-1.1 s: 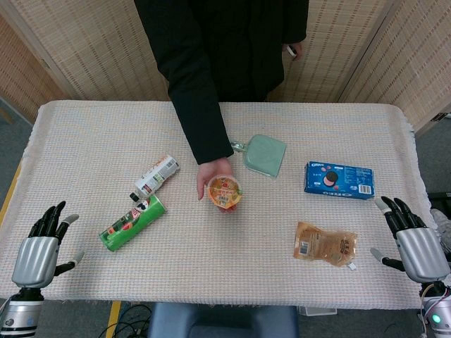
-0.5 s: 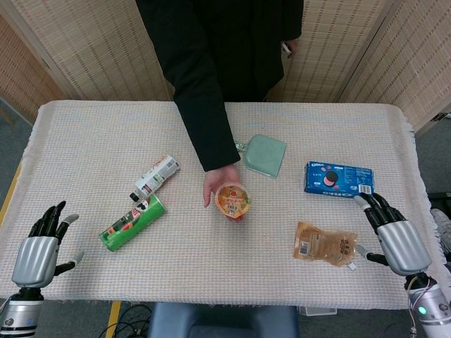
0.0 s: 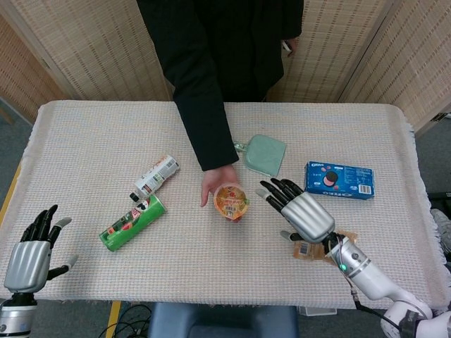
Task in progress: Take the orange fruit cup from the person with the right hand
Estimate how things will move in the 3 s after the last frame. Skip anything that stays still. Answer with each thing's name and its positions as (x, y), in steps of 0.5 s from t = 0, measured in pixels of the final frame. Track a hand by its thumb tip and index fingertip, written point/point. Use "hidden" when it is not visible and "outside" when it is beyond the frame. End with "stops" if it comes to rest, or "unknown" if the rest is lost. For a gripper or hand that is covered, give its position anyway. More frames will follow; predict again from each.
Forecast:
orange fruit cup: (230, 201) (224, 203) (222, 205) (226, 204) (254, 200) (290, 200) (278, 206)
left robot hand: (78, 256)/(71, 219) (71, 258)/(65, 222) (69, 259)/(62, 223) (68, 259)/(60, 224) (68, 258)/(61, 223) (73, 258)/(67, 223) (72, 260)/(66, 225)
right robot hand: (281, 232)/(256, 191) (241, 226)/(210, 187) (230, 224)/(198, 187) (233, 221)/(208, 191) (260, 215)/(239, 185) (292, 215)/(277, 187) (283, 220)/(264, 181)
human hand on the left: (202, 206)/(228, 220) (196, 206)/(223, 220) (193, 205)/(221, 220) (192, 205)/(221, 220) (190, 203)/(221, 220) stops

